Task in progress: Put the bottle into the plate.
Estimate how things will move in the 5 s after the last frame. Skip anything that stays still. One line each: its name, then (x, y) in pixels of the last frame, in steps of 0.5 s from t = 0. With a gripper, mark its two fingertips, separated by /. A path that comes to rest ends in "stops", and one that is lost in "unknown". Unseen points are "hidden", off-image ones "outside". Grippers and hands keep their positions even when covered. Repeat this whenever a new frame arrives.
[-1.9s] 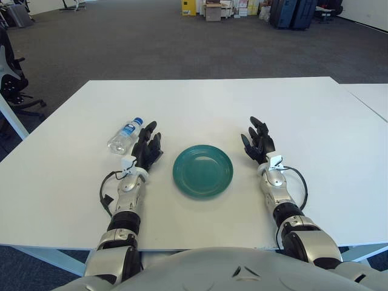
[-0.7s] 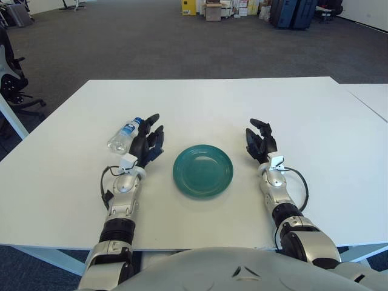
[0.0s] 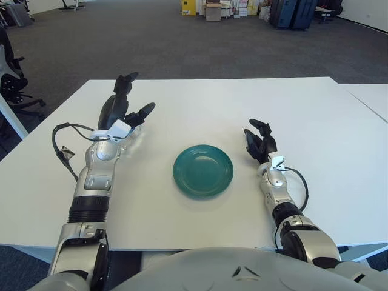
clear plastic bottle with blue cap: (125, 136) (125, 136) hidden (125, 136) (125, 136) (124, 135) (123, 135) (122, 135) (126, 135) (130, 134) (135, 132)
left gripper: (154, 104)/(137, 73) (157, 108)/(138, 75) (150, 114)/(130, 86) (140, 126)/(127, 103) (134, 131)/(120, 107) (131, 140)/(114, 116) (128, 143)/(112, 120) (126, 145)/(109, 124) (130, 144)/(115, 123) (134, 144)/(120, 122) (139, 142)/(127, 119)
right gripper: (245, 129)/(250, 120) (244, 129)/(250, 120) (242, 130)/(249, 119) (242, 130)/(250, 119) (242, 130)/(250, 120) (242, 131)/(250, 120) (241, 132)/(249, 121) (239, 134)/(249, 121) (239, 135)/(249, 121) stops

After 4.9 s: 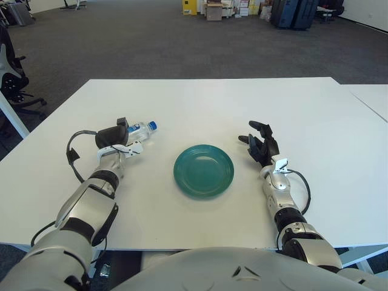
clear plastic bottle with blue cap: (133, 134) (142, 124) (152, 111) (174, 118) (195, 125) (201, 148) (201, 153) (202, 155) (201, 159) (209, 166) (216, 171)
left gripper: (137, 143)/(124, 121) (147, 135)/(137, 111) (155, 124)/(150, 99) (174, 131)/(171, 105) (192, 139)/(193, 110) (195, 159)/(199, 133) (195, 164)/(200, 139) (197, 166)/(201, 142) (194, 171)/(201, 145) (194, 166)/(205, 140) (194, 161)/(207, 134)

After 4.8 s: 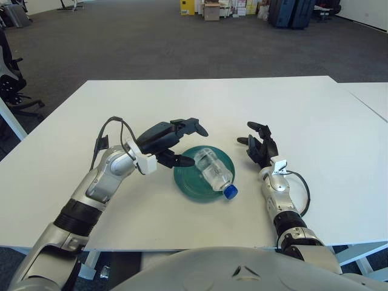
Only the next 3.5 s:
clear plastic bottle with blue cap: (215, 171) (219, 172) (222, 173) stops
left gripper: (195, 162)/(207, 135) (192, 159)/(206, 131) (188, 152)/(200, 125) (182, 137)/(186, 116) (175, 122)/(173, 107) (170, 116)/(165, 105) (168, 125)/(164, 114) (165, 133)/(162, 122)

